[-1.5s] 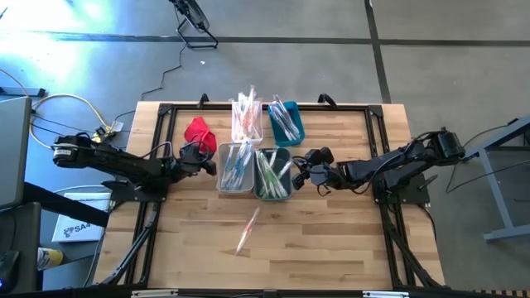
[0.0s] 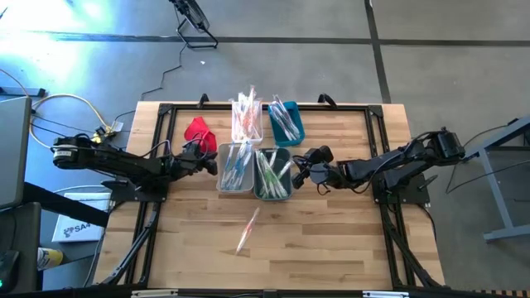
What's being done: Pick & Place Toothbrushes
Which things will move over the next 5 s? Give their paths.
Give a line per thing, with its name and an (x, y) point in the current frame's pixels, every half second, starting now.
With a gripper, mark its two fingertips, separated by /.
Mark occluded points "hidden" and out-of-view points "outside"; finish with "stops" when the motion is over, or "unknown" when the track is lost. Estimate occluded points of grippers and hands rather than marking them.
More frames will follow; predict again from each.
teal bin of gray toothbrushes: (286, 123) (286, 123) (286, 123) (286, 123) (286, 123) (286, 123) (286, 123) (282, 124) (276, 127) stops
robot's right gripper: (294, 159)/(294, 159) (294, 159)/(294, 159) (294, 159)/(294, 159) (299, 147)/(299, 147) (307, 127)/(307, 127) (307, 123)/(307, 123) (304, 121)/(304, 120) (296, 123)/(296, 123) (291, 129)/(291, 129) (297, 122)/(297, 122) (294, 131)/(294, 131)

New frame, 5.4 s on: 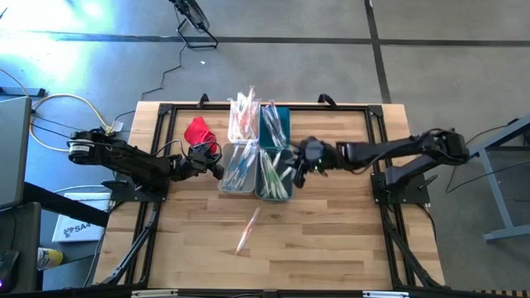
dark green bin of green toothbrushes: (275, 174) (275, 174) (275, 174) (275, 172) (275, 168) (277, 165) (279, 165) stops
robot's left gripper: (222, 156)/(222, 156) (222, 156)/(222, 156) (224, 159)/(224, 159) (224, 161)/(224, 162) (224, 161)/(224, 162) (225, 161)/(225, 161) (227, 156)/(228, 156) (229, 179)/(229, 180) (233, 187)/(233, 188) (234, 190)/(234, 190) (223, 182)/(223, 182)
robot's right gripper: (286, 161)/(286, 161) (283, 191)/(283, 191) (277, 213)/(277, 213) (274, 206)/(274, 206) (273, 199)/(273, 199) (274, 196)/(274, 196) (275, 199)/(275, 199) (282, 196)/(282, 196) (283, 191)/(283, 191) stops

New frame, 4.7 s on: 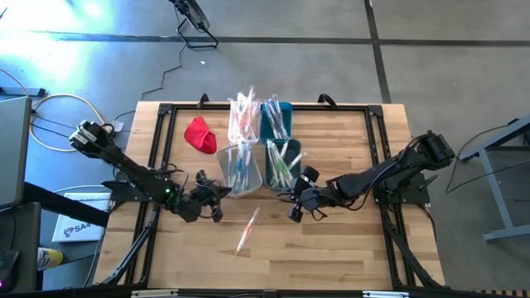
robot's left gripper: (232, 190)/(232, 190) (211, 172)/(211, 172) (208, 168)/(208, 168) (213, 165)/(213, 165) (219, 166)/(219, 166) (221, 162)/(222, 162) stops
robot's right gripper: (283, 191)/(283, 191) (283, 191)/(283, 191) (283, 191)/(283, 191) (283, 191)/(283, 191) (283, 191)/(283, 191) (283, 191)/(283, 191) (283, 191)/(283, 191) (283, 191)/(283, 191) (299, 168)/(299, 168) (309, 156)/(309, 156) (301, 157)/(301, 157)

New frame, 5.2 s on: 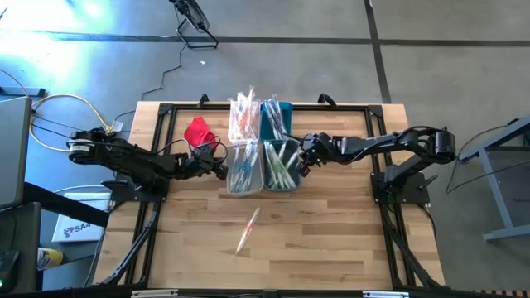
robot's left gripper: (224, 160)/(224, 160) (223, 155)/(223, 155) (224, 157)/(224, 157) (225, 158)/(225, 158) (225, 158)/(225, 158) (225, 156)/(225, 156) (223, 155)/(224, 155) (220, 151)/(220, 151) (224, 166)/(224, 166) (225, 189)/(225, 189) (225, 190)/(225, 190)
robot's right gripper: (301, 155)/(301, 155) (296, 153)/(296, 153) (303, 156)/(303, 156) (301, 165)/(301, 165) (295, 167)/(295, 167) (292, 166)/(292, 166) (295, 164)/(295, 164) (300, 160)/(300, 160) (305, 163)/(305, 163) (303, 168)/(303, 168) (300, 166)/(300, 166)

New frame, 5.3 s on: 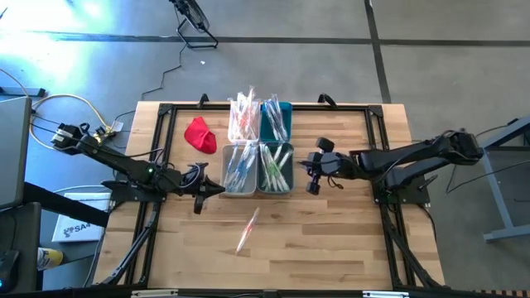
wrapped red toothbrush: (248, 230) (248, 230) (248, 230) (248, 230) (248, 230) (248, 230) (248, 230) (249, 230) (250, 231) (250, 223) (249, 202)
robot's left gripper: (225, 190)/(225, 190) (225, 190)/(225, 190) (226, 190)/(226, 190) (230, 191)/(230, 191) (239, 212)/(239, 212) (240, 228)/(240, 228) (240, 229)/(243, 232) (244, 228)/(249, 234) (244, 229)/(248, 233) (251, 239)/(252, 239) (244, 218)/(245, 219)
robot's right gripper: (298, 164)/(298, 164) (311, 159)/(311, 159) (318, 163)/(318, 163) stops

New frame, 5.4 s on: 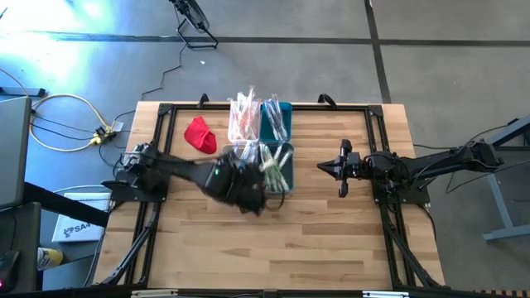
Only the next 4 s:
wrapped red toothbrush: (248, 185) (240, 132) (243, 108) (240, 104) (243, 109) (245, 112) stops
robot's left gripper: (245, 178)/(245, 178) (228, 126)/(229, 126) (238, 108)/(239, 108) (237, 105)/(238, 105) (238, 107)/(239, 107) (240, 113)/(240, 113) (239, 112)/(243, 113) (237, 104)/(242, 106) (237, 106)/(243, 107)

